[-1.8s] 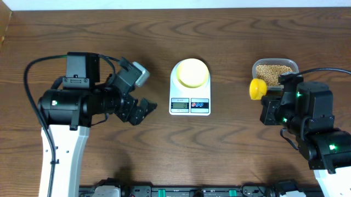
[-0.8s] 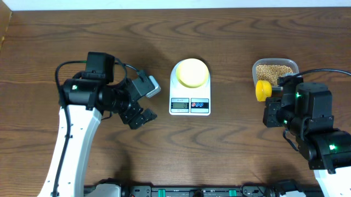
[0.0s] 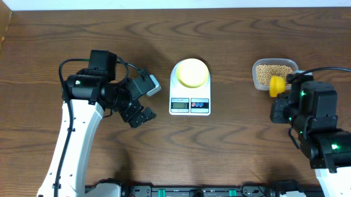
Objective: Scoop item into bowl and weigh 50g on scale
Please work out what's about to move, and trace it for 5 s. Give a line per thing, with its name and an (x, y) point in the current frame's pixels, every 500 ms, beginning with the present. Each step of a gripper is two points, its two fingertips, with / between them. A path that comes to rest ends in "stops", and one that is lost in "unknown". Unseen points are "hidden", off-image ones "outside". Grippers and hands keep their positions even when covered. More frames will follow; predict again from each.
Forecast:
yellow measuring scoop: (278, 88) (285, 79) (275, 83) (274, 88) (279, 83) (281, 75) hidden hidden hidden hidden (278, 77)
robot's right gripper: (281, 96)/(281, 96) (282, 88)/(282, 88) (274, 91)/(274, 91) (274, 94)/(274, 94) (277, 94)/(277, 94) (278, 78)/(278, 78) (278, 81)/(278, 81) (282, 79)/(282, 79) (275, 82)/(275, 82) (272, 84)/(272, 84) (276, 85)/(276, 85)

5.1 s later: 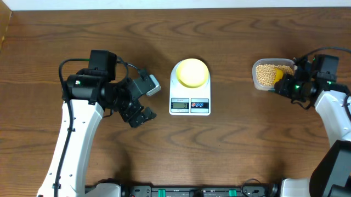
yellow measuring scoop: (278, 77) (279, 77) (282, 77) (289, 75) (290, 72) (283, 66) (263, 62) (242, 58) (223, 61) (205, 65) (201, 68)
robot's right gripper: (276, 85)/(276, 85) (277, 87)/(277, 87) (286, 86)/(286, 86) (294, 84)/(294, 84) (297, 82)/(297, 82) (291, 79)/(291, 79) (273, 75)/(273, 75) (251, 69)/(251, 69) (231, 71)/(231, 71) (214, 75)/(214, 75) (208, 77)/(208, 77)

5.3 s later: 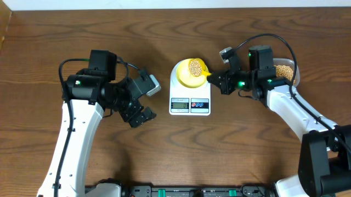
yellow measuring scoop: (199, 69) (198, 69) (199, 69) (200, 69) (200, 69) (200, 68) (199, 68) (200, 67) (201, 64) (201, 61) (226, 60)
robot's right gripper: (208, 78)/(208, 78) (208, 78)/(208, 78) (211, 77)/(211, 77) (211, 76)/(211, 76) (211, 77)/(211, 77) (211, 76)/(211, 76) (209, 76)/(209, 76) (210, 75)/(210, 75) (213, 71)/(213, 71) (209, 73)/(209, 73) (231, 60)/(231, 60)

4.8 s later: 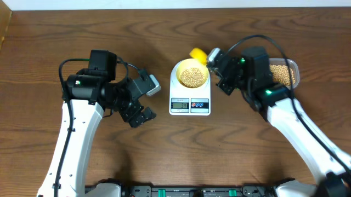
yellow measuring scoop: (200, 57) (264, 64) (298, 70) (285, 71) (279, 74) (274, 77) (278, 76) (283, 73) (275, 67) (239, 58) (209, 63)
robot's right gripper: (212, 67)/(212, 67) (284, 70)/(284, 70) (297, 82)/(297, 82) (288, 80)/(288, 80) (277, 84)/(277, 84) (273, 88)/(273, 88) (280, 90)/(280, 90) (287, 86)/(287, 86) (281, 81)/(281, 81) (244, 69)/(244, 69) (214, 76)/(214, 76)

